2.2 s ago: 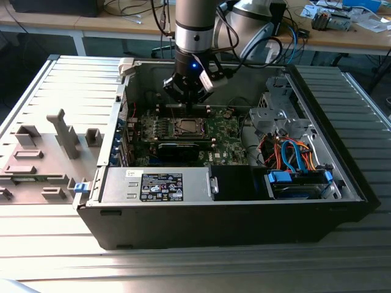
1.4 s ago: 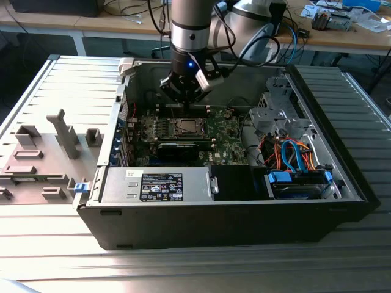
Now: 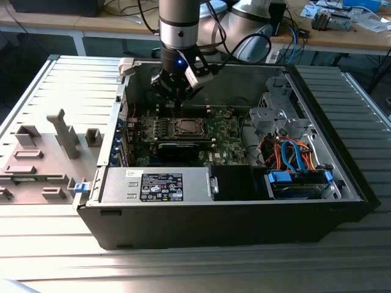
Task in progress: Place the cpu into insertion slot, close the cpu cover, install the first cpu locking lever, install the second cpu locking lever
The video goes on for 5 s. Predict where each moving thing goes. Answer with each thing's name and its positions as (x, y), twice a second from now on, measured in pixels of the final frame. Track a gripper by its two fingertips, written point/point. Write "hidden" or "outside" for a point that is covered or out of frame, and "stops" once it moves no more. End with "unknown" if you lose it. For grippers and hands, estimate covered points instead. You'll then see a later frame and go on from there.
gripper: (178, 111)/(178, 111) (176, 111)/(175, 111) (173, 110)/(173, 110) (172, 109)/(171, 109) (168, 108)/(168, 108) (166, 107)/(165, 107) (164, 105)/(164, 105) (164, 104)/(164, 104) (164, 104)/(164, 104) (166, 104)/(165, 104) (170, 104)/(170, 104)

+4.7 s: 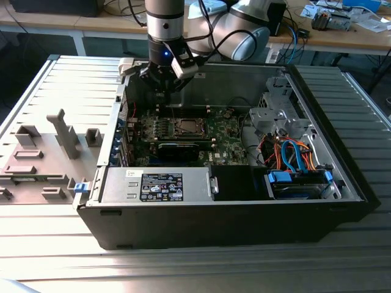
thin metal cpu locking lever: (173, 111) (175, 110) (179, 111) (186, 112) stops
gripper: (168, 104)/(167, 104) (172, 104)/(172, 104) (176, 104)/(176, 104) (180, 104)/(179, 104) (184, 104)/(183, 104) (188, 104)/(187, 104) (190, 104)/(190, 104) (193, 104)/(193, 104) (196, 104)/(195, 104) stops

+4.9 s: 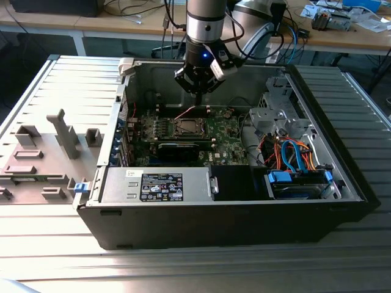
gripper: (198, 104)/(198, 104) (194, 105)/(194, 105) (192, 107)/(192, 107) (190, 109)/(190, 109) (190, 111)/(190, 111) (190, 112)/(190, 112) (190, 114)/(190, 114) (191, 117)/(190, 117) stops

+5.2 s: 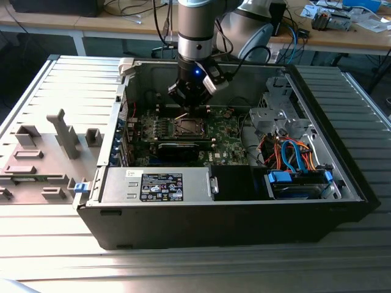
gripper: (192, 116)/(191, 116) (192, 113)/(192, 113) (192, 110)/(192, 110) (192, 109)/(192, 109) (192, 109)/(192, 109) (192, 110)/(192, 110) (191, 110)/(191, 110) (189, 110)/(189, 110) (184, 110)/(184, 110) stops

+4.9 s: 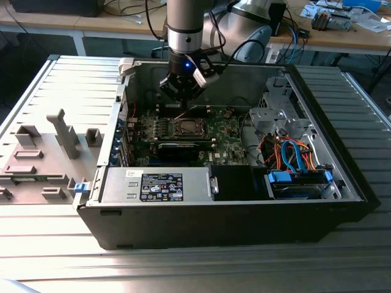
gripper: (184, 111)/(184, 111) (185, 114)/(185, 114) (186, 116)/(186, 116) (189, 117)/(189, 117) (191, 119)/(190, 119) (194, 120)/(194, 120) (198, 120)/(197, 120) (198, 119)/(197, 119) (198, 115)/(198, 115) (197, 114)/(197, 114) (190, 113)/(190, 113)

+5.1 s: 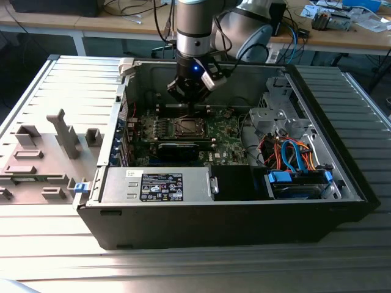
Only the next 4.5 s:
gripper: (189, 113)/(189, 113) (183, 112)/(183, 112) (182, 113)/(182, 113) (182, 114)/(182, 114) (184, 115)/(183, 115) (185, 116)/(185, 116) (187, 116)/(187, 116) (189, 117)/(189, 117) (197, 120)/(196, 120) (197, 120)/(197, 120)

